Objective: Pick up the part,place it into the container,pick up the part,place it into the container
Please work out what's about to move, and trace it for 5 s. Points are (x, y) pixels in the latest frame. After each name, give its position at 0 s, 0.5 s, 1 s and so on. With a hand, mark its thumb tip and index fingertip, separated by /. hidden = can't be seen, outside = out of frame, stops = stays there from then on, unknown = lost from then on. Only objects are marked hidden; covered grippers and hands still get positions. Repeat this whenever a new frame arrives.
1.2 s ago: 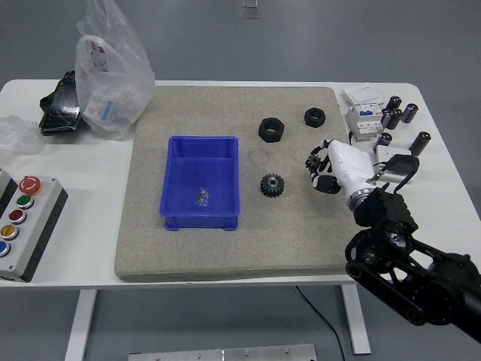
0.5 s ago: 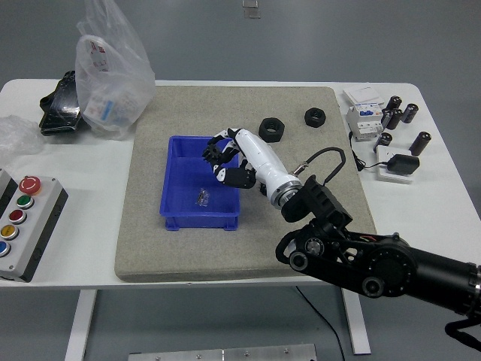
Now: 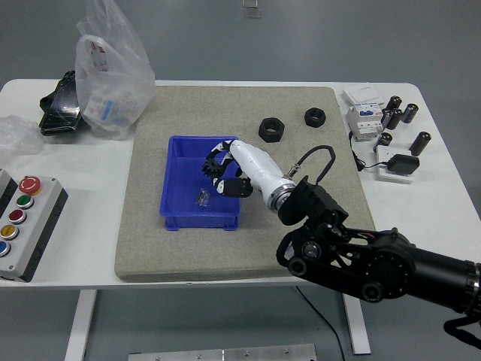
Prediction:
small black gear: (211, 168) (203, 171) stops
large black gear: hidden (272, 185) (272, 185) (272, 185) (273, 184) (252, 146) (219, 160) (209, 188) (208, 193) stops
white and black robot hand: (214, 178)/(207, 159) (232, 162)/(231, 138) (258, 185)/(263, 146) (258, 201)/(265, 156) (266, 193)/(268, 168) (250, 159)/(249, 131) (218, 174)/(213, 145) (218, 167)/(213, 131) (277, 156)/(277, 130) (348, 146)/(356, 135) (413, 156)/(410, 148)

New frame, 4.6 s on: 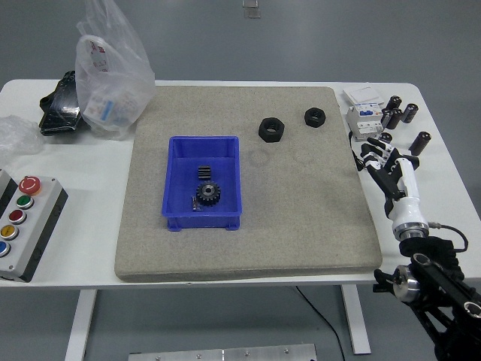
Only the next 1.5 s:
white and black robot hand: (364, 148)/(369, 139) (425, 158)/(420, 150) (445, 150)/(437, 144) (459, 141)/(451, 136)

